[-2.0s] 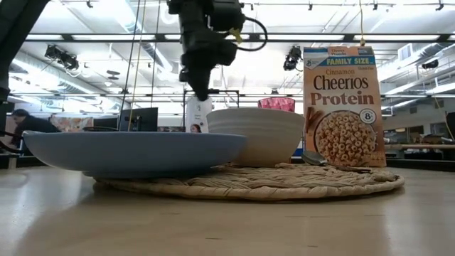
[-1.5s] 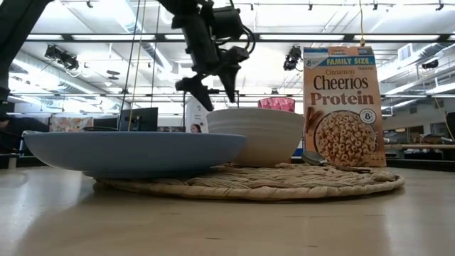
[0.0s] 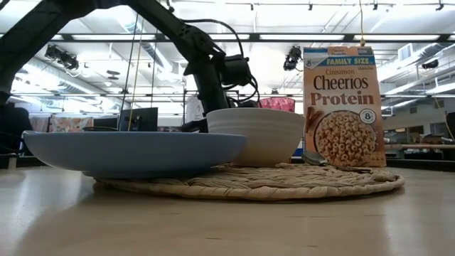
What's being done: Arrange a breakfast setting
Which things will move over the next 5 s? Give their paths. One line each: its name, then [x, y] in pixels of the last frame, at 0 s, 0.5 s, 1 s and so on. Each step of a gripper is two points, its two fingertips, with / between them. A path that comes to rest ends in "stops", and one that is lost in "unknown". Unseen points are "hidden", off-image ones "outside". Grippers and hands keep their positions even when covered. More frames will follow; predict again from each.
robot's left gripper: [225, 153]/[236, 150] [229, 152]/[232, 151] [229, 133]/[230, 132] [211, 111]/[213, 110] [197, 107]/[198, 107] [201, 113]/[203, 113] [202, 109]/[203, 108] [205, 115]/[206, 114] [201, 116]/[206, 116] [200, 118]/[205, 117] [196, 119]/[209, 118]

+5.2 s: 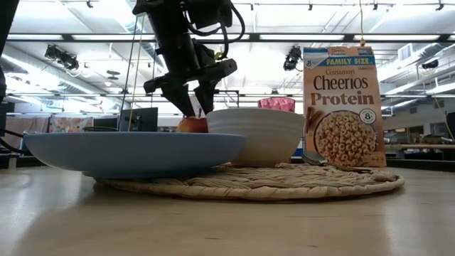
Cheerios cereal box: [343, 107] [343, 107] [343, 107] [343, 107] [344, 107] [344, 106] [346, 97] [350, 75] [354, 67] [359, 63] [351, 41]
robot's left gripper: [195, 119]/[211, 117] [194, 120]/[211, 118] [195, 116]/[211, 114] [209, 67]/[223, 57] outside outside outside outside outside [241, 2]/outside [238, 19]/outside
robot's right gripper: outside outside outside outside [314, 20]/[318, 22] [321, 60]/[321, 64] [334, 65]/[334, 66] [344, 37]/[344, 37] [350, 12]/[350, 12] [354, 20]/[354, 20] outside

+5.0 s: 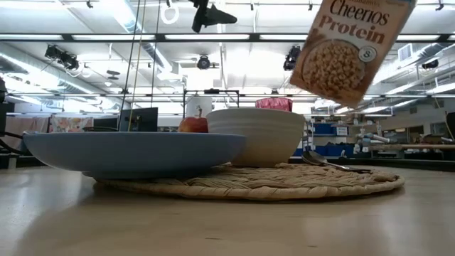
Cheerios cereal box: [351, 41] [336, 23] [332, 29] [329, 36] [316, 32] [300, 26] [280, 17] [265, 10] hidden hidden hidden
robot's left gripper: [238, 19]/outside [243, 4]/outside outside outside outside [261, 6]/outside [268, 0]/outside outside outside outside outside

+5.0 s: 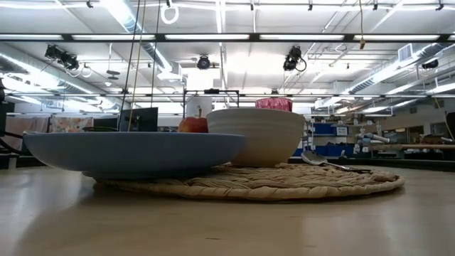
Cheerios cereal box: hidden hidden hidden hidden [363, 1] [383, 7] [354, 24] [350, 41] [347, 46] [344, 50] [341, 49]
robot's right gripper: outside outside outside outside outside outside outside/[399, 15] [410, 9]/[389, 30] [404, 14]/[385, 34] [405, 10]/[384, 29] [407, 5]/[384, 23]

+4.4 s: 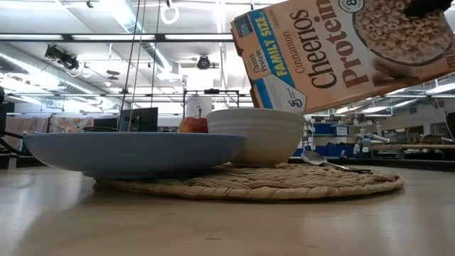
Cheerios cereal box: [344, 50] [342, 50] [340, 49] [338, 46] [343, 43] [343, 38] [350, 33] [361, 19] hidden hidden hidden
robot's right gripper: [404, 13]/[384, 31] [408, 8]/[385, 25] [404, 7]/[381, 23] [401, 7]/[378, 23] [406, 1]/[383, 18] outside/[384, 13] outside/[398, 17] outside/[413, 6] outside outside outside

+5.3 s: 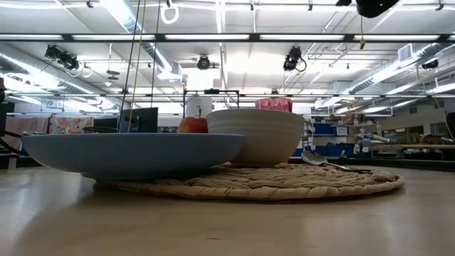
Cheerios cereal box: hidden hidden hidden hidden hidden [265, 5] [276, 14] [307, 49] [337, 85] [349, 100] [348, 102]
robot's right gripper: outside outside outside outside outside outside outside [330, 45]/[336, 48] [352, 92]/[362, 92] [352, 114]/[363, 114] [348, 116]/[367, 115]

